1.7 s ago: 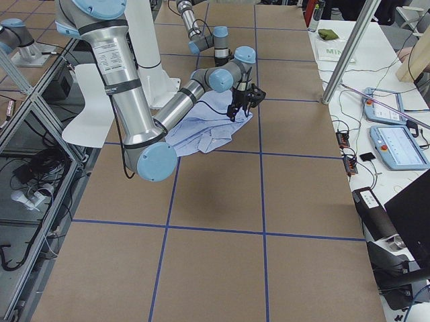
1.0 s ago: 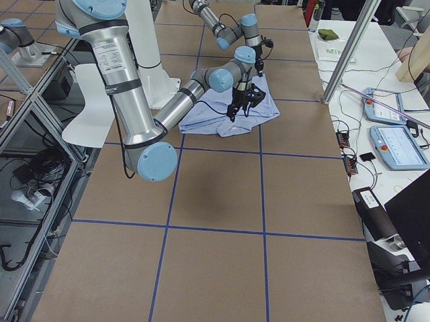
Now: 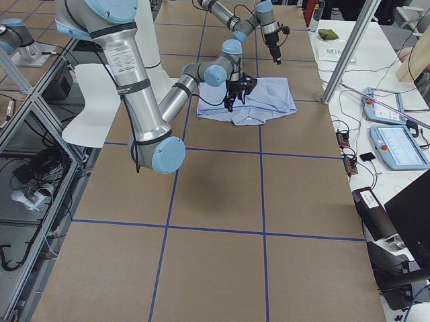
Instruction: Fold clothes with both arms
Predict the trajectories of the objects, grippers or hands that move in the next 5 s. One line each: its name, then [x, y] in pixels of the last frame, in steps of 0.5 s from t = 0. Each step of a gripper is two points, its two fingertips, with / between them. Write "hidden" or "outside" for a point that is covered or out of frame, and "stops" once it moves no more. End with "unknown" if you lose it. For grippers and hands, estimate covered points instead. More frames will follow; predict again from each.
robot's left gripper: [276, 63]/[279, 65] [265, 45]/[267, 45] [261, 38]/[264, 39] [254, 34]/[257, 34] stops
robot's right gripper: [239, 100]/[231, 112] [221, 92]/[217, 103] [206, 94]/[211, 102] [201, 99]/[206, 103] [200, 102]/[204, 104] [199, 103]/[202, 105] [202, 104]/[204, 105] [202, 105]/[205, 106] [204, 106]/[204, 106] [204, 110]/[204, 110] [198, 120]/[198, 120]

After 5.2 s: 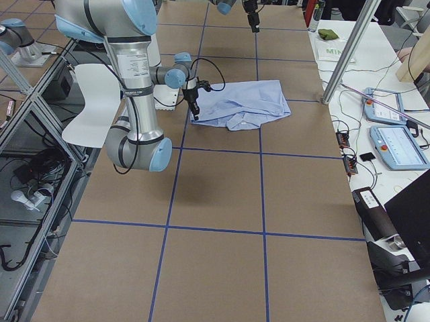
robot's left gripper: [254, 32]/[257, 33] [253, 30]/[256, 29] [254, 22]/[257, 21] [254, 21]/[257, 20] [254, 20]/[257, 19] [253, 19]/[256, 17] stops
robot's right gripper: [196, 120]/[196, 120] [201, 106]/[205, 111] [217, 98]/[223, 103] [226, 103]/[232, 108] [230, 112]/[238, 117] [242, 128]/[252, 133] [243, 109]/[251, 115] [235, 96]/[241, 103] [229, 98]/[233, 105] [227, 103]/[228, 104] [234, 106]/[234, 106]

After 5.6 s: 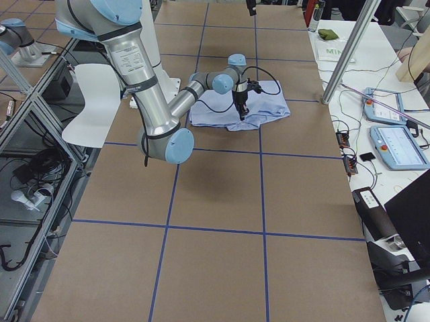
robot's left gripper: [252, 16]/[254, 15] [252, 16]/[254, 15] [252, 16]/[254, 16] [252, 17]/[254, 16] [252, 16]/[254, 16] [252, 16]/[255, 15] [252, 16]/[254, 15] [252, 15]/[254, 15] [251, 16]/[254, 15] [240, 32]/[244, 31] [218, 56]/[224, 56]
robot's right gripper: [242, 122]/[242, 122] [240, 125]/[242, 126] [232, 110]/[233, 120] [216, 103]/[207, 113] [205, 109]/[193, 116] [200, 115]/[189, 121] [197, 117]/[188, 122] [193, 118]/[192, 119] [191, 115]/[191, 115] [188, 110]/[188, 110] [188, 109]/[188, 109]

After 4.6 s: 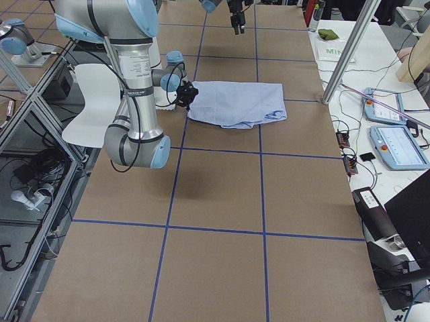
light blue shirt: [237, 103] [237, 103] [237, 103] [237, 103] [237, 103] [234, 101] [231, 99] [229, 97] [234, 98] [240, 98] [247, 98]
robot's left gripper: [235, 38]/[240, 37] [213, 60]/[219, 60] [198, 76]/[204, 77] [195, 80]/[200, 82] [195, 82]/[199, 84] [197, 82]/[197, 82] [194, 67]/[194, 67] [199, 56]/[199, 56] [218, 57]/[218, 57] [236, 59]/[236, 59] [255, 64]/[255, 64]
robot's right gripper: [188, 110]/[188, 110] [188, 109]/[188, 109] [188, 108]/[188, 108] [188, 108]/[188, 108] [189, 108]/[188, 109] [189, 108]/[189, 108] [187, 98]/[187, 98] [195, 84]/[195, 84] [224, 80]/[224, 80] [247, 83]/[247, 83] [264, 92]/[264, 92]

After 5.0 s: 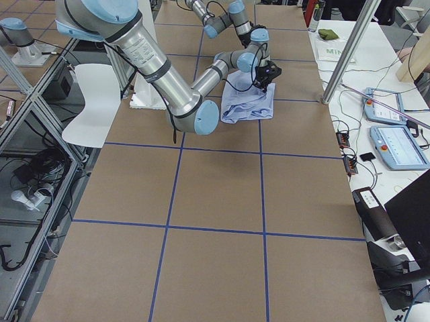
light blue shirt: [247, 98] [252, 99] [258, 99] stops
robot's left gripper: [257, 65]/[257, 65] [270, 72]/[270, 72] [281, 72]/[282, 72] [287, 65]/[295, 66] [281, 55]/[288, 56] [273, 31]/[273, 35] [266, 8]/[262, 14] outside outside outside outside
robot's right gripper: [265, 92]/[265, 93] [273, 98]/[273, 99] [278, 103]/[277, 103] [285, 108]/[279, 112] [287, 106]/[278, 118] [289, 129]/[284, 144] [284, 163]/[283, 182] [268, 194]/[269, 216] [264, 198]/[265, 221] [257, 192]/[258, 214] [249, 194]/[249, 216]

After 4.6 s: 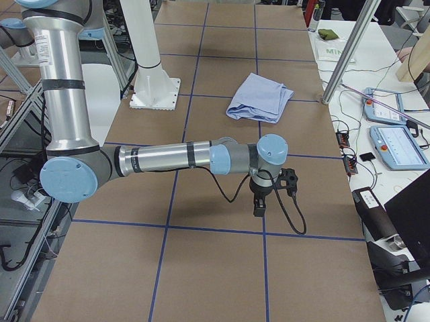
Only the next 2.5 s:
robot's right gripper: [254, 191]/[255, 213] [248, 194]/[249, 216] [246, 196]/[247, 218] stops

